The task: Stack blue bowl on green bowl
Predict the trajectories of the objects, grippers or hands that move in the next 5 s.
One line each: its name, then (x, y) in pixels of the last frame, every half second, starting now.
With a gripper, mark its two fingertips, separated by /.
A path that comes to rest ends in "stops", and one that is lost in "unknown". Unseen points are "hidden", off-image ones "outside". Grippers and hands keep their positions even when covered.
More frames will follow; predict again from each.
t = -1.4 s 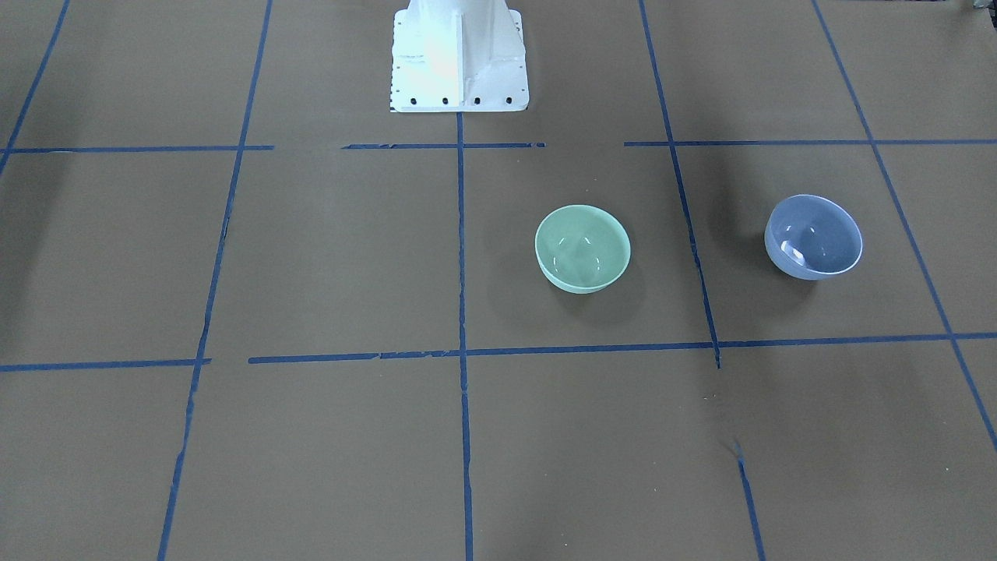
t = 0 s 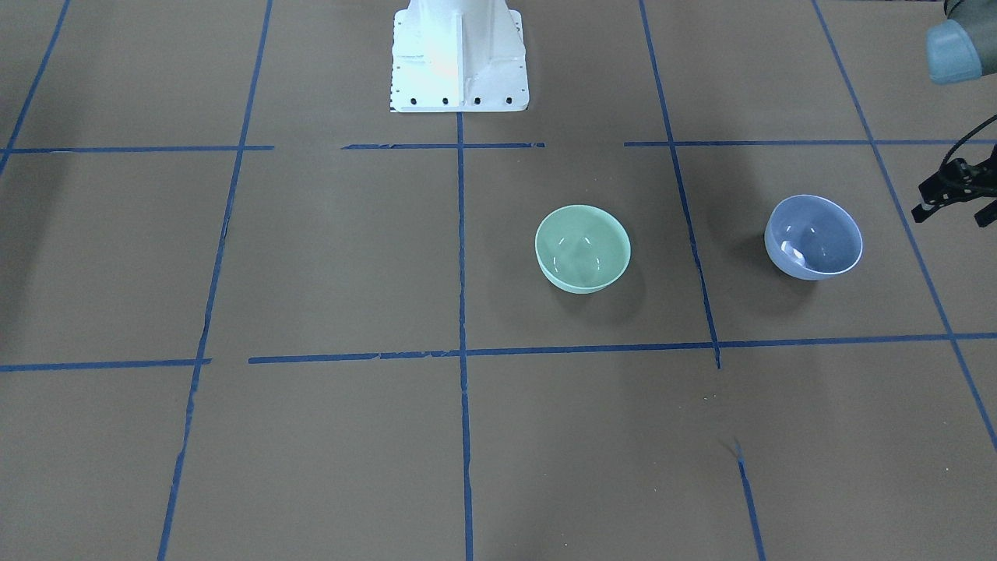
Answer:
blue bowl: (813, 238) (813, 238) (813, 238) (821, 224) (828, 210) (804, 194) (767, 177) (722, 167) (630, 198) (599, 218) (590, 233)
robot's left gripper: (971, 223)/(913, 218) (896, 235)/(847, 232) (870, 237)/(829, 234) (846, 238)/(842, 238) (852, 221)/(850, 221) (927, 186)/(924, 186) (910, 163)/(907, 163) (757, 165)/(755, 165) (655, 197)/(652, 198) (632, 212)/(630, 212) (631, 219)/(629, 220)

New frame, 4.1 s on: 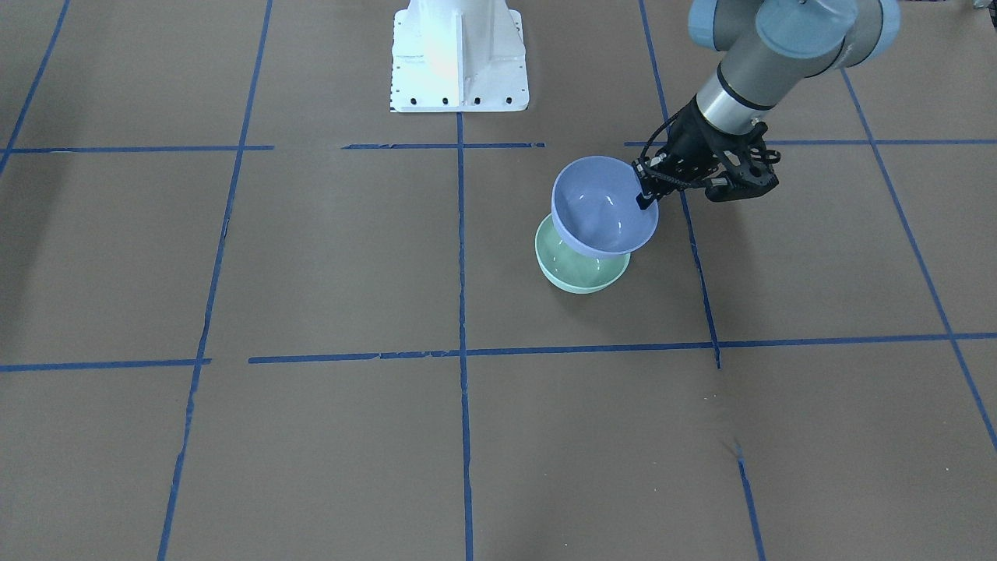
blue bowl: (604, 207) (596, 222) (588, 237) stops
robot's left gripper: (643, 205)/(640, 205) (632, 215)/(630, 215) (631, 221)/(627, 222) (646, 220)/(610, 225) (691, 228)/(640, 228) (847, 244)/(785, 233) outside/(980, 238) outside outside stops

